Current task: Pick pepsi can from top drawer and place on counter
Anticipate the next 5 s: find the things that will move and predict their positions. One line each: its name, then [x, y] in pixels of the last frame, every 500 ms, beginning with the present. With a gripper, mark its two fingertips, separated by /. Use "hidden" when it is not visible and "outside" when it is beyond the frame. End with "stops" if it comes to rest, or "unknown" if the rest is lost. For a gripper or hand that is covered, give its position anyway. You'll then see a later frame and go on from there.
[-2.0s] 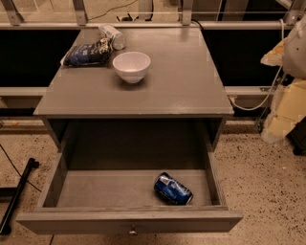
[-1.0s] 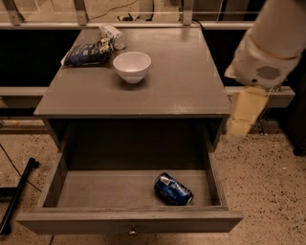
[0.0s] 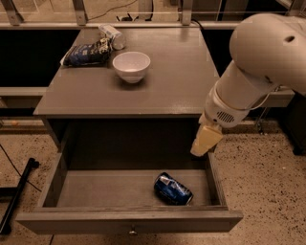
robot gripper: [196, 153]/[200, 120] [188, 169]/[193, 137] [180, 185]/[185, 153] [174, 192]/[182, 162] [171, 196]/[181, 167] [170, 198]/[180, 169] [168, 201]/[179, 169] [169, 201]/[179, 169] [169, 198]/[179, 170] [169, 203]/[179, 172] [169, 203]/[179, 175]

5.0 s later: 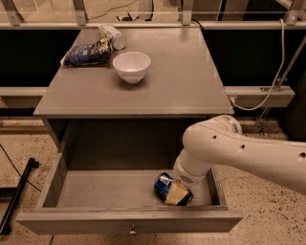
blue pepsi can: [174, 189] [174, 186] [175, 183] [177, 171] [179, 160] [183, 148] [188, 136] [192, 117] [187, 103] [176, 100] [169, 98]
robot gripper: [169, 203]/[179, 175] [171, 200]/[180, 175] [174, 196]/[181, 175] [177, 184]/[183, 162] [181, 173]/[186, 149] [185, 161]/[189, 136] [190, 149]/[195, 123] [194, 130]/[199, 103] [189, 116]/[193, 89] [177, 112]/[182, 87] [170, 108]/[175, 85]

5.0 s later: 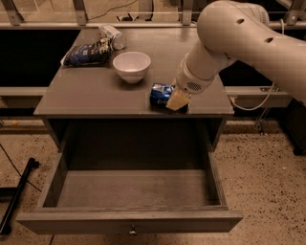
blue pepsi can: [169, 98] [166, 121] [156, 190] stops
robot gripper: [170, 108]/[175, 85] [170, 113]/[175, 82] [170, 127]/[176, 74] [171, 129]/[176, 75] [173, 135]/[173, 79] [169, 164]/[169, 118] [165, 192]/[166, 157] [164, 201]/[164, 165] [162, 209]/[162, 173] [159, 205]/[159, 170] [152, 195]/[151, 162]

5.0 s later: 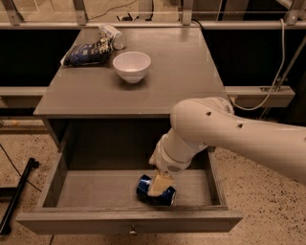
blue pepsi can: [156, 190] [156, 190] [156, 190] [156, 190] [155, 190] [154, 185] [153, 167] [150, 138] [150, 113] [150, 83] [156, 55]
robot gripper: [152, 195]/[151, 162] [155, 196]/[153, 164] [157, 197]/[156, 167] [160, 199]/[158, 171] [161, 202]/[160, 177] [161, 197]/[161, 175] [161, 179]/[160, 155] [159, 148]/[154, 125] [160, 122]/[151, 98] [163, 91]/[151, 67] [167, 66]/[157, 38]

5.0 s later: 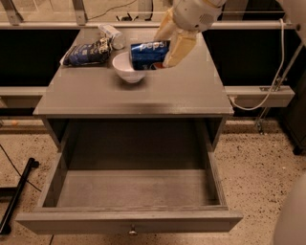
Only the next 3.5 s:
blue pepsi can: [156, 55] [172, 56] [177, 67] [176, 82] [176, 92] [176, 96] stops
robot gripper: [167, 66]/[157, 38] [183, 67]/[177, 41] [186, 77]/[182, 52] [182, 92]/[180, 69] [185, 106]/[178, 70] [189, 115]/[179, 66] [192, 113]/[182, 63] [211, 112]/[200, 55]

